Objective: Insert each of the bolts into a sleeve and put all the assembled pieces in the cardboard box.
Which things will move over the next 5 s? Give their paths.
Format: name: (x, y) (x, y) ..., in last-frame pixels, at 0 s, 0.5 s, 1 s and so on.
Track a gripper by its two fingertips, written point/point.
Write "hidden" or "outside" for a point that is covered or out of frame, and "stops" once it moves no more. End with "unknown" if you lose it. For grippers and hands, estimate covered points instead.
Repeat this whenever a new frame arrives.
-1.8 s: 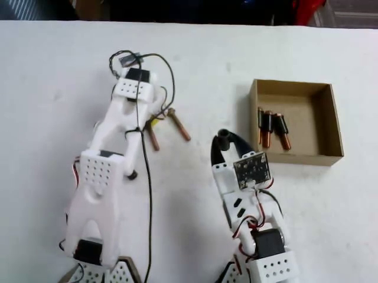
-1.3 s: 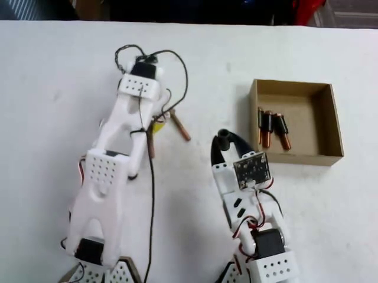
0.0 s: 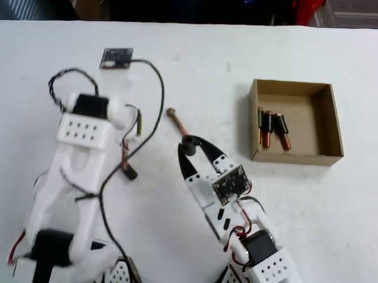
copper bolt: (125, 150) (125, 133) (126, 117) (140, 109) (160, 108) (168, 113) (167, 118) (164, 124) (167, 123) (171, 123) (173, 123)
black sleeve: (189, 146) (183, 151) (177, 155) (174, 154) stops
left gripper: (120, 136)/(130, 137) (119, 123)/(131, 123) (118, 110)/(133, 109) (132, 102)/(148, 101) (153, 99)/(169, 100) (161, 103)/(178, 106) (160, 109)/(176, 112) (157, 114)/(173, 117) (160, 113)/(176, 117) (163, 113)/(179, 116) (166, 113)/(182, 116)
right gripper: (180, 144)/(193, 136) (174, 149)/(187, 141) (168, 155)/(181, 146) (165, 155)/(178, 145) stops

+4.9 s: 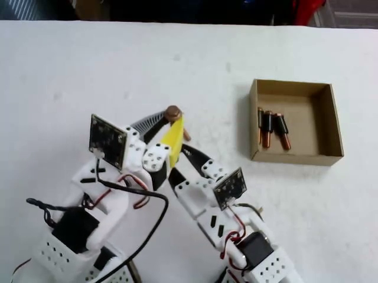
copper bolt: (173, 122) (172, 126) (171, 129) (172, 138) (171, 144) (171, 145) (172, 148) (172, 151) (186, 148) (199, 146) (215, 143)
black sleeve: (174, 153) (174, 153) (174, 153) (173, 153) (172, 153) (172, 152) (172, 153) (172, 153) (186, 151) (199, 149) (215, 146)
left gripper: (166, 112)/(182, 116) (165, 116)/(181, 119) (164, 121)/(180, 123) (165, 131)/(180, 134) (164, 136)/(184, 141) (163, 137)/(195, 147) (159, 133)/(192, 144) (155, 129)/(185, 139) (129, 136)/(152, 142) (103, 144)/(119, 145) (84, 151)/(94, 148)
right gripper: (166, 154)/(179, 143) (166, 154)/(179, 143) (166, 154)/(179, 143) (166, 155)/(179, 144) (165, 155)/(178, 144) (165, 155)/(178, 143) (165, 155)/(178, 144) (165, 155)/(178, 144) (179, 150)/(192, 142) (192, 146)/(206, 140) (208, 142)/(222, 138)

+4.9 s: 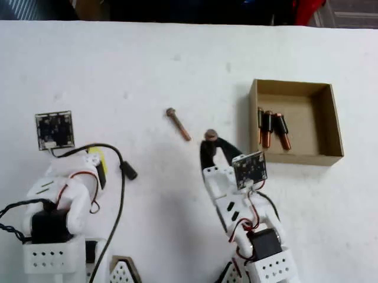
copper bolt: (210, 144) (235, 140) (259, 133) (275, 116) hidden hidden hidden hidden hidden hidden hidden
black sleeve: (210, 147) (235, 145) (259, 138) (276, 116) hidden hidden hidden hidden hidden hidden hidden
left gripper: (83, 150)/(93, 147) (89, 154)/(99, 152) (94, 158)/(103, 156) (97, 161)/(106, 159) (97, 161)/(106, 159) (97, 161)/(106, 159) (97, 162)/(106, 160) (97, 162)/(106, 160) (97, 162)/(106, 160) (97, 162)/(106, 160) (93, 162)/(102, 160)
right gripper: (203, 142)/(217, 138) (227, 139)/(243, 136) (250, 133)/(267, 131) (269, 111)/(285, 110) (280, 102)/(294, 101) (284, 111)/(296, 109) (283, 115)/(295, 114) (285, 115)/(297, 114) (285, 117)/(300, 115) (283, 116)/(301, 114) (273, 87)/(292, 83)

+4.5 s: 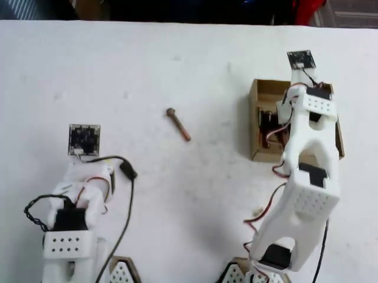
left gripper: (97, 162)/(106, 160) (93, 162)/(102, 160) (73, 165)/(81, 163) (56, 169)/(65, 165) (43, 174)/(51, 170) (38, 176)/(47, 172) (29, 182)/(37, 176) (26, 184)/(34, 178) (25, 185)/(32, 179) stops
right gripper: (283, 116)/(301, 114) (273, 87)/(292, 83) (220, 98)/(239, 90) (155, 134)/(169, 121) (128, 155)/(141, 141) (128, 161)/(142, 148) (120, 165)/(134, 152) (120, 168)/(133, 156) (121, 170)/(133, 160) (123, 172)/(132, 164) (129, 159)/(138, 151)

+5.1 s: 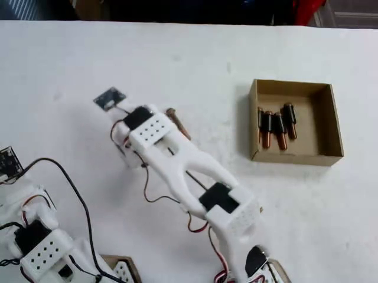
black sleeve: hidden hidden (216, 102) (232, 122) hidden (223, 132) (206, 131) (204, 131) (208, 131) (214, 133) (217, 134)
left gripper: (23, 186)/(31, 180) (28, 182)/(36, 177) (37, 177)/(45, 172) (48, 172)/(57, 168) (56, 169)/(66, 166) (80, 165)/(89, 164) (95, 165)/(105, 166) (102, 162)/(113, 164) (108, 159)/(121, 161) (126, 139)/(142, 142) (152, 127)/(176, 128)
right gripper: (131, 156)/(139, 147) (149, 124)/(160, 116) (211, 111)/(225, 101) (224, 130)/(240, 121) (220, 137)/(235, 128) (215, 135)/(230, 129) (197, 133)/(212, 126) (196, 133)/(211, 126) (200, 133)/(215, 126) (206, 134)/(220, 128) (209, 135)/(223, 130)

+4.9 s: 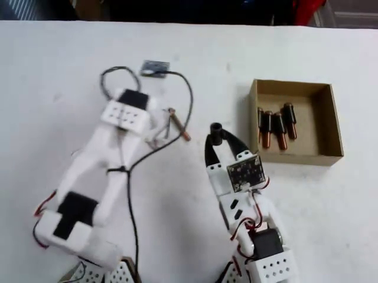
copper bolt: (178, 124) (178, 124) (178, 124) (178, 124) (176, 125) (173, 127) (171, 129) (164, 136) (155, 146) (152, 145) (146, 136)
left gripper: (149, 126)/(170, 127) (167, 129)/(197, 134) (166, 126)/(196, 127) (165, 123)/(195, 120) (164, 123)/(188, 119) (163, 123)/(181, 121) (161, 124)/(173, 122) (157, 130)/(167, 130) (151, 139)/(160, 142) (148, 136)/(157, 139) (142, 127)/(151, 129)

